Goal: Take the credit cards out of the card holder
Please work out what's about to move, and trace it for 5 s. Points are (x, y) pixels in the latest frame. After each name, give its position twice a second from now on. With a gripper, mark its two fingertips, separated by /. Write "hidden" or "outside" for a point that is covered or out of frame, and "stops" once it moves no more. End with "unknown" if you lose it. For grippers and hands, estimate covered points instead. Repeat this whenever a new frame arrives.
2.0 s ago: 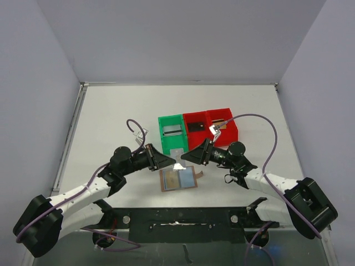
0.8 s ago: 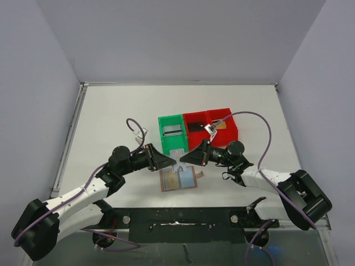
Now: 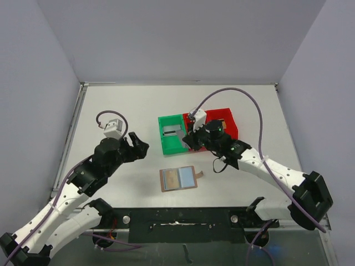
silver credit card: (181, 139) (174, 131) hidden hidden hidden hidden hidden hidden hidden hidden (172, 127)
robot's left gripper: (134, 147)/(148, 145) (116, 151)/(129, 145) (114, 148)/(128, 143) (114, 146)/(127, 142) (114, 146)/(127, 142) (115, 146)/(127, 142) (115, 147)/(128, 143) stops
robot's right gripper: (184, 138)/(184, 138) (176, 129)/(176, 129) (172, 130)/(172, 130) (172, 127)/(172, 127) (172, 126)/(172, 126) (173, 130)/(173, 127) (173, 131)/(173, 126) (174, 131)/(174, 125) (173, 131)/(174, 124) (171, 119)/(175, 108) (182, 113)/(194, 106)

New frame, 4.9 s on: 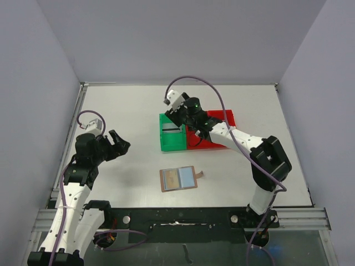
robot's left gripper: (117, 148)/(129, 143) (125, 148)/(135, 144) (134, 155)/(141, 149) (138, 158)/(145, 153) (141, 159)/(148, 155) (147, 163)/(151, 161) (156, 170)/(160, 167) (163, 174)/(167, 172) (160, 171)/(164, 168) (160, 171)/(164, 169) (165, 173)/(169, 171)
robot's right gripper: (174, 113)/(183, 104) (191, 128)/(202, 128) (173, 171)/(181, 171) (173, 173)/(179, 174) (172, 175)/(177, 176) (176, 176)/(176, 176) (178, 175)/(178, 175) (177, 175)/(178, 175) (173, 172)/(178, 173) (178, 173)/(179, 173) (181, 173)/(181, 173)

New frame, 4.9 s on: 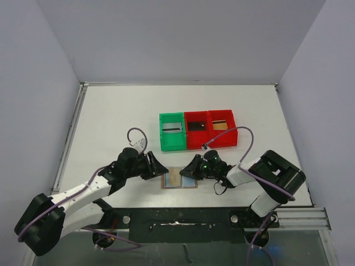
robot's right gripper: (181, 173)/(181, 173) (181, 174)/(181, 174) (180, 170)/(183, 172) (177, 170)/(179, 171) (180, 174)/(182, 174) (177, 173)/(182, 174) (175, 176)/(181, 176) (174, 177)/(180, 177) (180, 176)/(180, 176) stops

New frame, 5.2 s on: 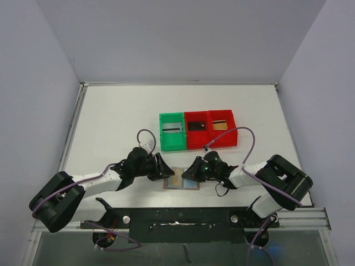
gold credit card: (176, 177) (176, 177) (176, 177) (176, 177) (176, 177) (177, 177) (180, 176) (185, 175) (190, 178) stops
robot's left gripper: (170, 175)/(174, 173) (170, 175)/(175, 174) (170, 175)/(175, 173) (171, 171)/(175, 169) (172, 173)/(177, 171) (175, 176)/(178, 175) (176, 178)/(179, 177) (186, 178)/(190, 177) (183, 175)/(188, 174) (182, 174)/(187, 173) (182, 178)/(187, 177)
robot's right gripper: (183, 176)/(183, 176) (182, 176)/(183, 176) (182, 176)/(182, 176) (182, 176)/(182, 176) (183, 176)/(183, 176) (182, 175)/(183, 176) (190, 168)/(195, 170) (202, 167)/(208, 171) (201, 167)/(206, 170) (194, 172)/(197, 173) (193, 176)/(194, 177)

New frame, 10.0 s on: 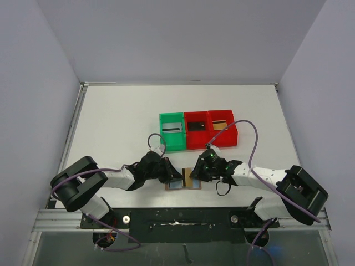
gold credit card: (188, 178) (188, 178) (183, 174) (178, 174) (181, 163) (184, 158) (187, 157) (188, 157) (192, 155) (206, 144) (227, 138)
robot's left gripper: (183, 177)/(183, 177) (184, 179)/(185, 178) (181, 175)/(181, 175) (176, 176)/(176, 176) (177, 164)/(177, 164) (180, 159)/(180, 159) (183, 159)/(183, 159) (184, 159)/(184, 159) (184, 160)/(184, 160) (176, 161)/(182, 160) (173, 161)/(180, 160)
robot's right gripper: (190, 177)/(192, 177) (190, 177)/(192, 178) (191, 174)/(196, 176) (206, 152)/(215, 158) (206, 146)/(217, 151) (194, 151)/(199, 151) (190, 154)/(192, 154) (189, 156)/(190, 156) (191, 158)/(191, 158) (207, 141)/(207, 141) (228, 138)/(228, 138)

